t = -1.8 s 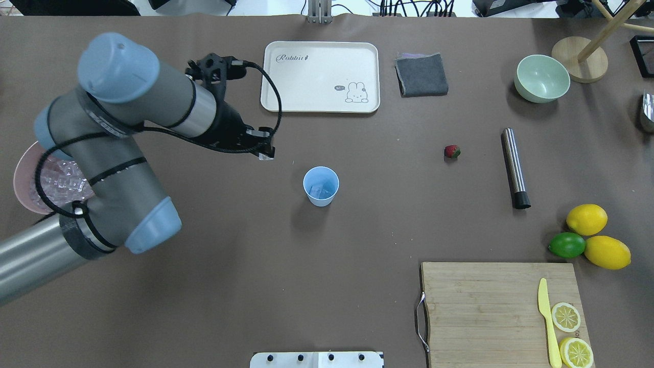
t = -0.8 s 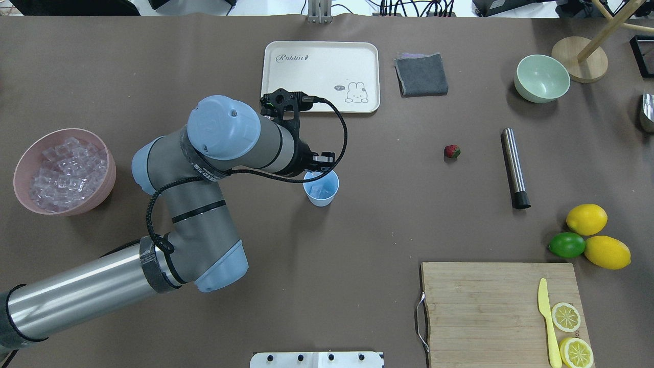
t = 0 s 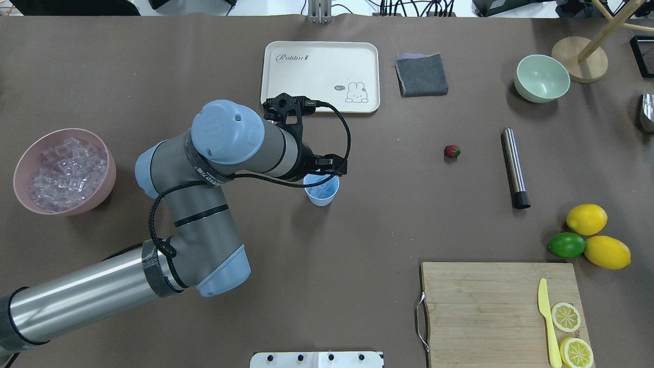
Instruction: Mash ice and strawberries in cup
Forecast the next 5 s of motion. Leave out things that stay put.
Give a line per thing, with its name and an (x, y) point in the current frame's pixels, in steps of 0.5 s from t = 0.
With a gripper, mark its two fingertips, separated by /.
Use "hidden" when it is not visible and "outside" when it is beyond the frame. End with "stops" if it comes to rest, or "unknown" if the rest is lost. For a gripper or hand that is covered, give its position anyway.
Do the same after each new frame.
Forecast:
red strawberry: (452, 152) (452, 152) (452, 152) (452, 152) (452, 152) (452, 152) (452, 152) (452, 152) (433, 139) (403, 117) (340, 131)
robot's left gripper: (303, 173)/(340, 174) (299, 165)/(338, 166) (211, 110)/(250, 106) (47, 44)/(92, 45) outside outside outside stops
robot's right gripper: outside outside outside (607, 100)/(642, 89) (468, 128)/(503, 119) (427, 149)/(461, 140) (432, 154)/(465, 145) (437, 154)/(465, 148) (445, 152)/(457, 149) (418, 124)/(430, 121) (341, 122)/(354, 120)

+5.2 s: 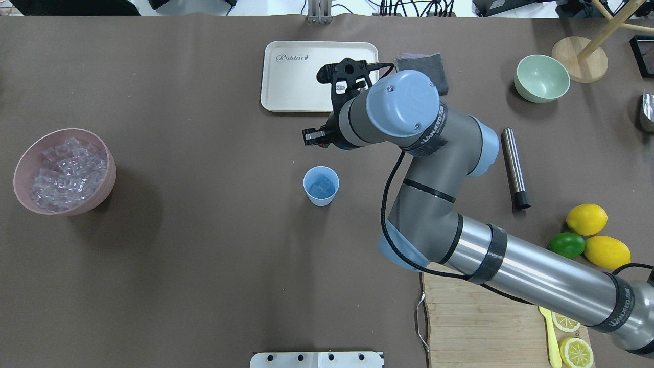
red strawberry: (314, 140) (311, 160) (313, 179) hidden hidden hidden hidden (315, 188) stops
robot's right gripper: (321, 135)/(334, 133) (307, 166)/(320, 163) (314, 180)/(328, 176) (313, 190)/(326, 186) (310, 190)/(324, 187) (311, 188)/(325, 184) (309, 185)/(332, 180) (311, 173)/(351, 165) (388, 132)/(427, 130) (468, 115)/(508, 113) (494, 125)/(536, 123)

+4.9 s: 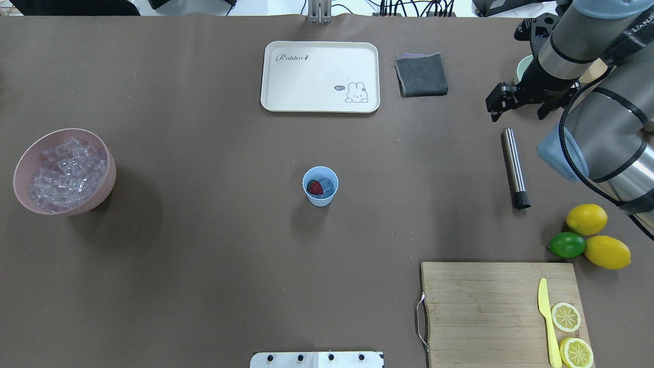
steel muddler with black tip: (515, 169) (515, 169) (515, 169) (515, 169) (515, 169) (515, 169) (515, 169) (515, 169) (515, 169) (515, 165) (513, 149)
robot's right gripper: (490, 123)/(532, 121) (505, 138)/(547, 137) (495, 140)/(532, 141) (491, 145)/(528, 145) (489, 148)/(524, 147) (490, 147)/(523, 146) (492, 147)/(517, 147) (496, 148)/(512, 148) (496, 151)/(515, 150) (499, 152)/(511, 152) (498, 139)/(508, 139)

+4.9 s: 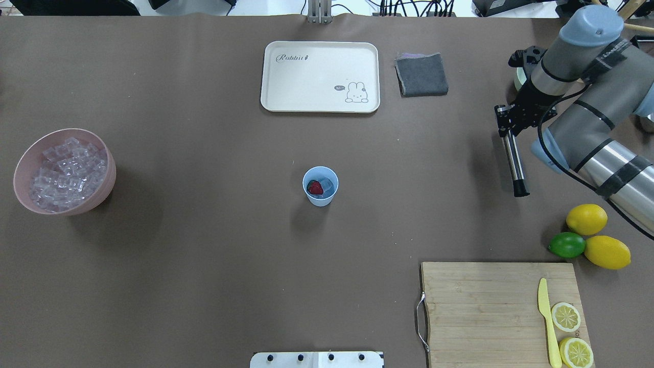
steel muddler with black tip: (513, 155) (511, 123) (504, 97) (475, 95) (440, 106) (414, 117) (387, 130) (359, 143) (339, 143) (323, 135) (320, 133)
robot's right gripper: (498, 145)/(508, 145) (501, 103)/(513, 104) (492, 69)/(505, 69) (475, 65)/(487, 62) (414, 90)/(423, 84) (392, 106)/(400, 99) (382, 111)/(391, 104) (348, 137)/(357, 128) (335, 127)/(345, 119) (314, 119)/(325, 111) (313, 118)/(324, 110)

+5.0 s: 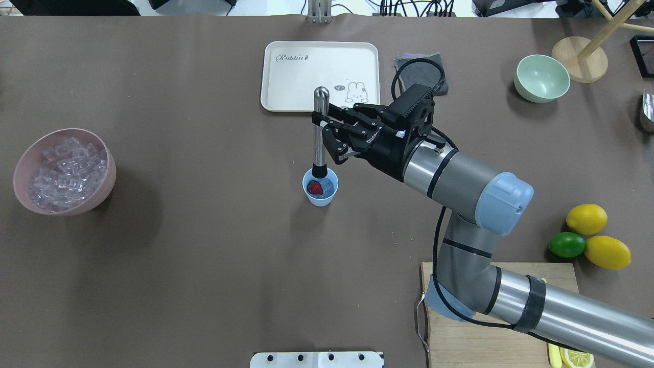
steel muddler with black tip: (320, 133) (322, 144) (321, 154) (320, 159) (319, 159) (316, 151) (320, 141) (322, 147) (322, 155) stops
robot's right gripper: (314, 119)/(324, 111) (314, 129)/(324, 121) (311, 140)/(321, 133) (311, 148)/(321, 141) (312, 147)/(322, 140) (307, 140)/(318, 133) (311, 124)/(322, 117) (314, 134)/(324, 127) (313, 143)/(323, 136) stops

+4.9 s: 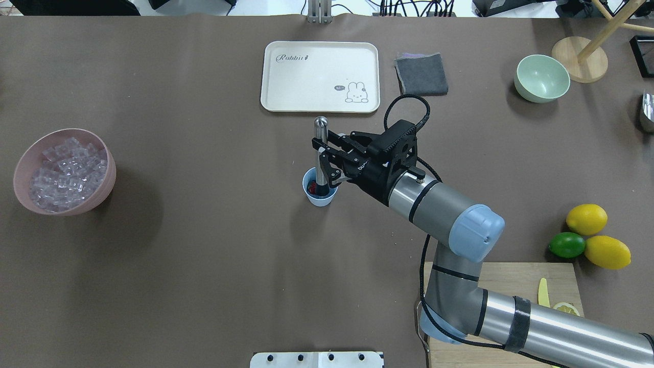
steel muddler with black tip: (322, 156) (325, 138) (327, 120) (338, 101) (370, 86) (407, 100) (443, 114) (476, 128) (495, 144) (514, 160) (524, 169)
robot's right gripper: (313, 144)/(324, 137) (312, 128)/(322, 120) (312, 108)/(323, 101) (325, 89)/(337, 82) (357, 65)/(371, 60) (386, 74)/(398, 70) (425, 80)/(437, 78) (462, 104)/(473, 104) (489, 125)/(501, 127) (505, 143)/(516, 144) (509, 153)/(520, 153)

